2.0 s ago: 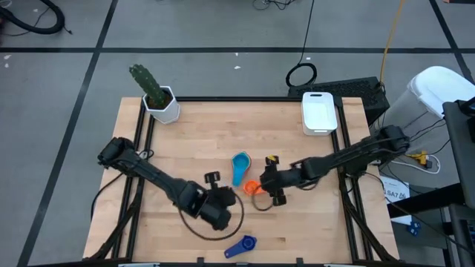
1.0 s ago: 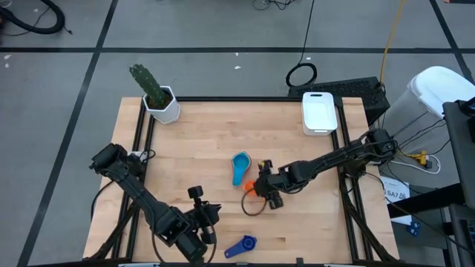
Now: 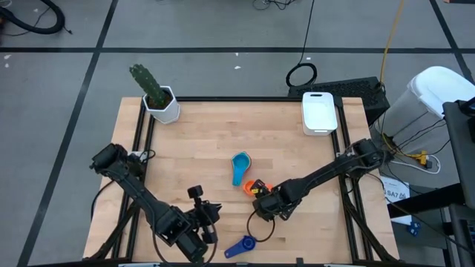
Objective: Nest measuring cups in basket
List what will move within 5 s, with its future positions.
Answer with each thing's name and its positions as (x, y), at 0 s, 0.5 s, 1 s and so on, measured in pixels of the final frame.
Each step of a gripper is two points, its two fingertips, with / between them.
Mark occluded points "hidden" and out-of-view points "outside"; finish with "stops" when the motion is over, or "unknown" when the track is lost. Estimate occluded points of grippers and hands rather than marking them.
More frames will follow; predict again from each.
orange measuring cup: (256, 188) (256, 188) (256, 188) (257, 187) (270, 180) (284, 173) (279, 169) (274, 167) stops
robot's left gripper: (221, 204)/(221, 206) (221, 207)/(221, 209) (222, 208)/(222, 210) (222, 209)/(222, 211) (222, 209)/(222, 211) (222, 211)/(222, 213) stops
robot's right gripper: (266, 206)/(259, 198) (261, 200)/(254, 192) (257, 198)/(251, 189) (257, 199)/(251, 191) (265, 182)/(265, 182) (280, 174)/(280, 174) (267, 176)/(268, 168) (271, 167)/(269, 157) (276, 164)/(277, 154) (285, 169)/(287, 160) (272, 169)/(275, 160)

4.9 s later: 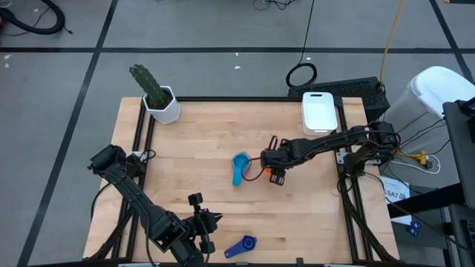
orange measuring cup: (271, 165) (271, 166) (272, 169) (271, 173) (270, 177) (267, 189) (263, 202) (262, 206) stops
robot's left gripper: (222, 214)/(223, 216) (222, 213)/(223, 215) (223, 213)/(223, 215) (223, 212)/(224, 213) (223, 211)/(224, 213) (224, 209)/(225, 211) (233, 202)/(233, 203) (239, 202)/(238, 206) (249, 201)/(247, 207) (254, 208)/(252, 211) (254, 208)/(253, 208)
robot's right gripper: (274, 169)/(277, 160) (272, 171)/(275, 162) (279, 168)/(279, 167) (277, 163)/(277, 163) (276, 165)/(276, 165) (272, 178)/(272, 178) (267, 195)/(267, 195) (268, 197)/(268, 197) (265, 200)/(265, 200) stops

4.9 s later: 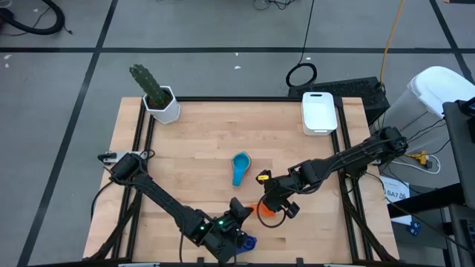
orange measuring cup: (262, 209) (261, 205) (255, 198) (243, 177) (236, 167) stops
robot's left gripper: (253, 209)/(253, 209) (252, 205)/(252, 205) (246, 201)/(246, 201) (236, 182)/(236, 182) (230, 174)/(230, 174) (227, 170)/(227, 170) (226, 169)/(226, 170) (226, 169)/(226, 173) (224, 182)/(224, 188) (224, 188)/(227, 196) (224, 192)/(227, 201)
robot's right gripper: (264, 202)/(264, 202) (263, 197)/(261, 195) (264, 159)/(264, 150) (269, 159)/(270, 148) (276, 163)/(279, 151) (278, 165)/(281, 153) (278, 165)/(280, 153) (278, 165)/(280, 153) (281, 171)/(282, 159) (269, 183)/(267, 172) (268, 214)/(263, 204)

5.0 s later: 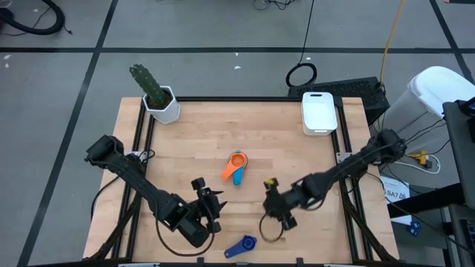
dark blue measuring cup: (241, 246) (241, 246) (241, 246) (241, 246) (241, 246) (242, 246) (247, 244) (253, 228) (247, 206) (241, 185) (236, 167)
robot's left gripper: (224, 192)/(227, 201) (225, 215)/(227, 226) (218, 226)/(220, 238) (219, 226)/(221, 237) (219, 226)/(221, 237) (219, 226)/(221, 237) (219, 226)/(221, 237) (219, 226)/(221, 237) (220, 224)/(222, 235) (224, 216)/(226, 226) (230, 200)/(234, 210)
robot's right gripper: (268, 214)/(263, 204) (266, 231)/(263, 219) (262, 239)/(259, 227) (257, 245)/(254, 233) (250, 244)/(248, 233) (249, 244)/(248, 233) (252, 233)/(250, 227) (254, 208)/(253, 208) (249, 178)/(249, 178) (244, 160)/(244, 160) (239, 153)/(239, 153)

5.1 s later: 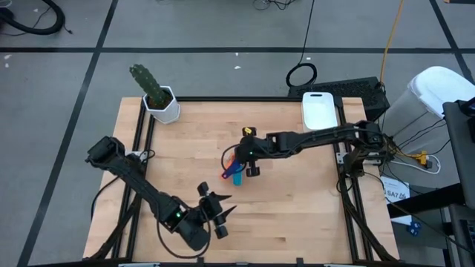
robot's left gripper: (232, 197)/(236, 206) (240, 189)/(245, 198) (245, 187)/(249, 197) (245, 188)/(249, 198) (235, 178)/(240, 187) (240, 163)/(247, 170) (238, 163)/(243, 171) (229, 165)/(233, 173) (214, 157)/(217, 160) (219, 156)/(219, 156) (225, 158)/(226, 159)
robot's right gripper: (237, 152)/(237, 152) (238, 155)/(238, 155) (239, 155)/(239, 155) (237, 158)/(238, 150) (249, 156)/(250, 145) (264, 160)/(267, 151) (273, 159)/(275, 149) (271, 152)/(273, 142) (271, 155)/(273, 144) stops

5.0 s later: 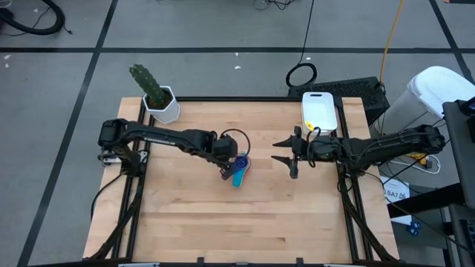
robot's left gripper: (225, 158)/(226, 159) (224, 159)/(224, 160) (220, 164)/(221, 165) (220, 170)/(221, 170) (226, 175)/(226, 175) (228, 178)/(228, 179) (218, 176)/(219, 178) (223, 170)/(225, 171) (229, 181)/(235, 186) (238, 181)/(249, 188) (231, 141)/(238, 155)
robot's right gripper: (271, 155)/(273, 145) (272, 157)/(273, 147) (272, 156)/(273, 146) (272, 156)/(273, 146) (272, 156)/(273, 146) (272, 156)/(273, 146) (272, 156)/(273, 146) (272, 157)/(273, 147) (272, 158)/(273, 148) (277, 165)/(276, 155) (276, 172)/(273, 161)

